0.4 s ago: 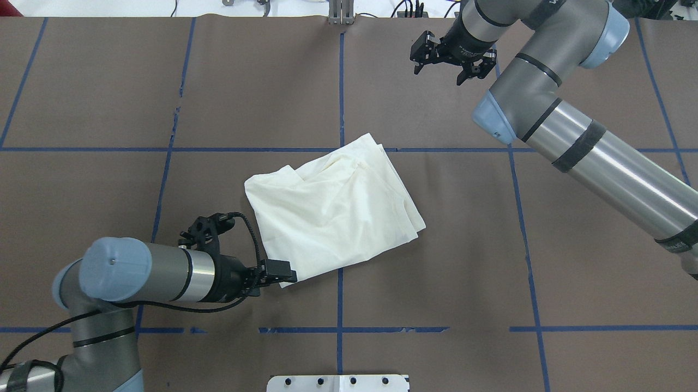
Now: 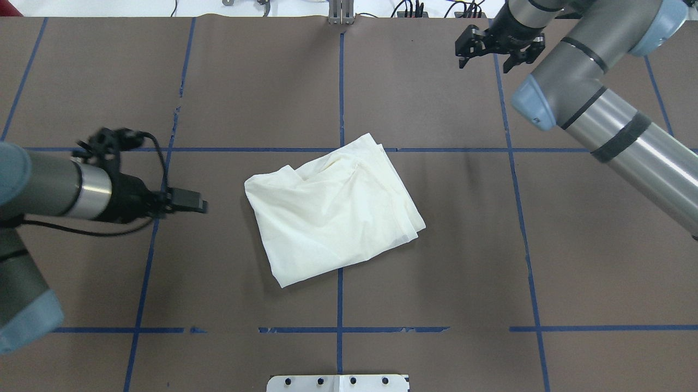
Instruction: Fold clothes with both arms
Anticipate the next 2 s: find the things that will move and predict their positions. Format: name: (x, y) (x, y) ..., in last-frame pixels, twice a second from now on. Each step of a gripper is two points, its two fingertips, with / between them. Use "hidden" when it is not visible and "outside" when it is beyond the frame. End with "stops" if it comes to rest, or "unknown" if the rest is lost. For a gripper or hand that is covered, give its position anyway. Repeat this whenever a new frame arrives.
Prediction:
robot's left gripper: (173, 217)/(210, 212) outside/(24, 133) outside outside outside
robot's right gripper: (462, 66)/(502, 70) (588, 87)/(630, 79) outside outside outside

